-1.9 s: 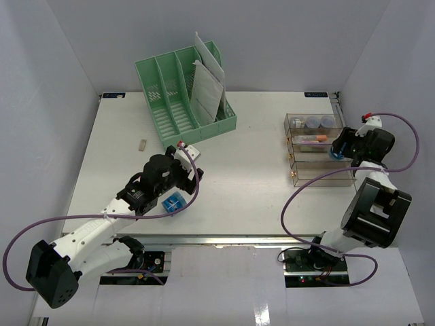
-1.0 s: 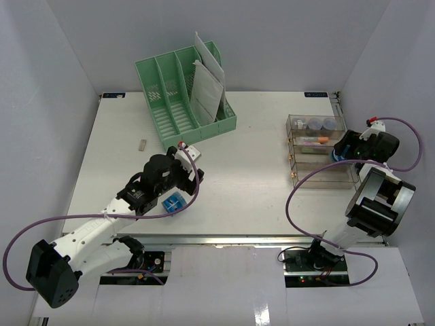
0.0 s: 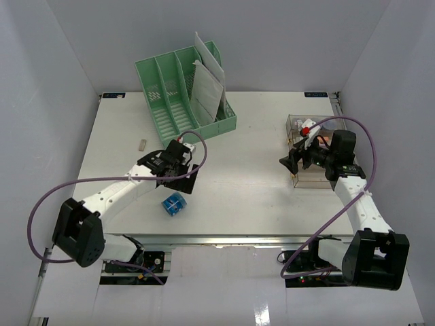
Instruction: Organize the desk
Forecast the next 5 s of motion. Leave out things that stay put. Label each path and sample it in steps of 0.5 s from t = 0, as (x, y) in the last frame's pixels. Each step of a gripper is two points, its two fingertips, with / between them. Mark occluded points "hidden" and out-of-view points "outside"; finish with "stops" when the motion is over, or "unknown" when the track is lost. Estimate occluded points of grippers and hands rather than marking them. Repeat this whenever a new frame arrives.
blue jar with patterned lid: (174, 203) (174, 205) (175, 206) (214, 180) (226, 169) (227, 159) (227, 153) (261, 150) (295, 148) (307, 152) (318, 155)
robot's left gripper: (169, 183)/(189, 189) (171, 194)/(190, 204) (172, 200)/(186, 208) (212, 174)/(225, 179) (225, 153)/(235, 151) (226, 146)/(235, 143) (225, 146)/(233, 142) (185, 132)/(197, 128) (158, 155)/(178, 158) (153, 156)/(174, 160) (162, 162)/(181, 163)
robot's right gripper: (280, 160)/(293, 145) (279, 159)/(293, 145) (278, 159)/(292, 145) (263, 182)/(267, 161) (237, 174)/(247, 158) (223, 161)/(236, 148) (221, 161)/(229, 149) (247, 168)/(253, 154) (302, 154)/(311, 139) (307, 152)/(313, 137) (308, 157)/(315, 139)

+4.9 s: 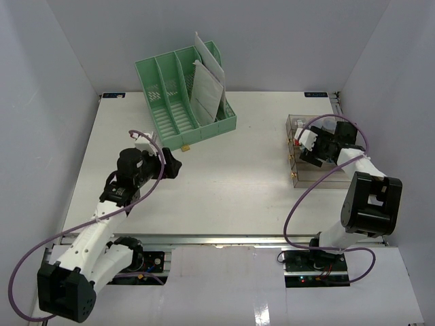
small yellow eraser: (186, 147) (186, 147) hidden hidden hidden hidden (222, 173) (234, 184) (234, 185) (234, 185) (239, 186)
robot's left gripper: (161, 161)/(180, 162) (173, 167)/(190, 165) (181, 158)/(197, 155) (179, 153)/(195, 149) (181, 147)/(193, 144) (184, 150)/(191, 148) (223, 172)/(227, 172) (236, 184)/(237, 182) (236, 185)/(236, 183) (236, 186)/(235, 184) (234, 176)/(236, 173)
robot's right gripper: (308, 157)/(314, 139) (307, 152)/(318, 132) (286, 163)/(298, 144) (284, 164)/(294, 146) (283, 165)/(293, 147) (283, 165)/(293, 147) (266, 191)/(266, 167) (249, 202)/(241, 178) (238, 194)/(233, 177) (232, 188)/(231, 185) (238, 188)/(237, 185)

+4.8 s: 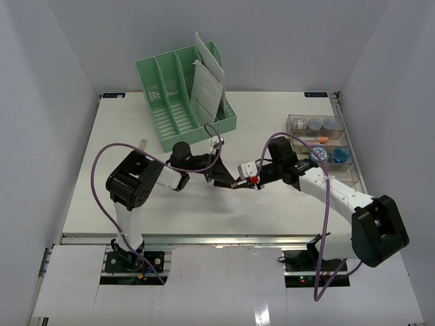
small yellow eraser: (234, 185) (270, 177) (307, 168) (314, 173) (322, 179) (322, 179) hidden (322, 179) hidden hidden hidden
grey rectangular eraser: (142, 145) (142, 145) hidden hidden (142, 145) (142, 145) (162, 152) (196, 158) (215, 156) (219, 153) (220, 152)
robot's left gripper: (235, 186)/(235, 181) (215, 152)/(227, 154) (156, 151)/(175, 149) (124, 148)/(143, 142) (132, 142)/(147, 139) (138, 145)/(142, 145) (152, 149)/(156, 148) (206, 163)/(208, 165) (217, 152)/(220, 155) (218, 152)/(221, 155) (221, 153)/(224, 155)
robot's right gripper: (233, 187)/(232, 184) (270, 174)/(270, 171) (309, 173)/(310, 171) (307, 176)/(318, 161) (299, 173)/(312, 156) (295, 173)/(308, 155) (272, 179)/(279, 158) (228, 158)/(233, 148) (219, 154)/(226, 151) (220, 150)/(222, 149) (219, 150)/(222, 150)

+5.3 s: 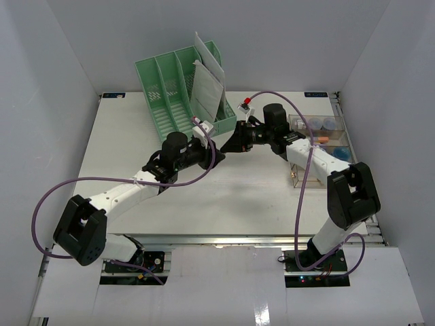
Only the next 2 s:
grey rectangular eraser: (222, 151) (259, 144) (279, 157) (300, 170) (313, 179)
robot's left gripper: (220, 151)/(226, 156) (205, 144)/(222, 156) (178, 157)/(197, 170) (171, 157)/(192, 169) (165, 157)/(187, 166)
robot's right gripper: (220, 150)/(221, 149) (260, 139)/(262, 138) (318, 162)/(320, 161) (305, 172)/(324, 166) (308, 157)/(329, 150)

